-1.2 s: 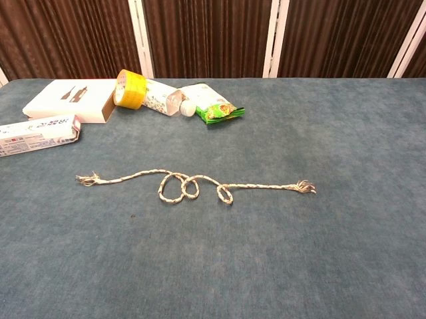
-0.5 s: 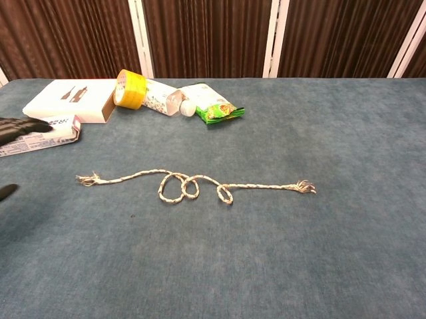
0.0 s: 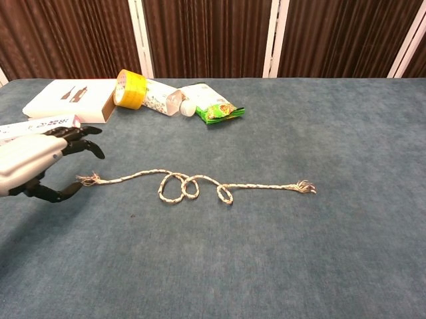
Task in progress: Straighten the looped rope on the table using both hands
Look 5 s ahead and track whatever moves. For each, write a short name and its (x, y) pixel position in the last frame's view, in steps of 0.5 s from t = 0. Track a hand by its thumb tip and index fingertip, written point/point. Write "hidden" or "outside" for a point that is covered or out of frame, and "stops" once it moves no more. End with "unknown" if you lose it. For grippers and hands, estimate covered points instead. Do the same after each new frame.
white twisted rope: (194, 184) (194, 184) (194, 184) (194, 184) (192, 184) (189, 184) (185, 183) (184, 183) (184, 183) (184, 182) (188, 181)
left robot hand: (81, 185)/(103, 158) (90, 185)/(103, 172) (98, 185)/(102, 179) (98, 183)/(101, 179) (89, 180)/(91, 175) (76, 176)/(78, 171) (67, 172)/(69, 168) (65, 171)/(67, 166) (63, 168)/(65, 164) (62, 169)/(64, 164) (59, 165)/(61, 162)
right robot hand: outside outside outside outside outside outside (333, 182)/(321, 161) (300, 193)/(292, 179) (294, 192)/(290, 185) (300, 190)/(297, 184) (312, 181)/(310, 175)

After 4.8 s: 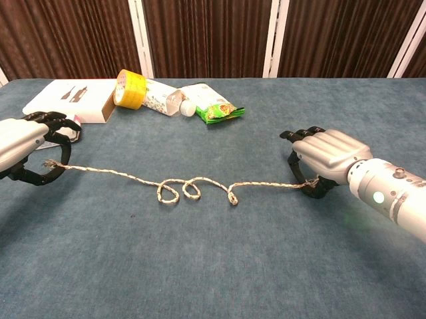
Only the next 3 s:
white twisted rope: (185, 182) (200, 175) (224, 166) (233, 176) (240, 187) (242, 190) (242, 190)
left robot hand: (62, 168)/(64, 164) (45, 165)/(47, 160) (20, 167)/(22, 162) (23, 176)/(25, 172) (36, 186)/(38, 182) (40, 191)/(65, 156) (7, 166)/(31, 114)
right robot hand: (304, 189)/(302, 183) (353, 166)/(351, 161) (425, 145)/(425, 139) outside outside outside outside

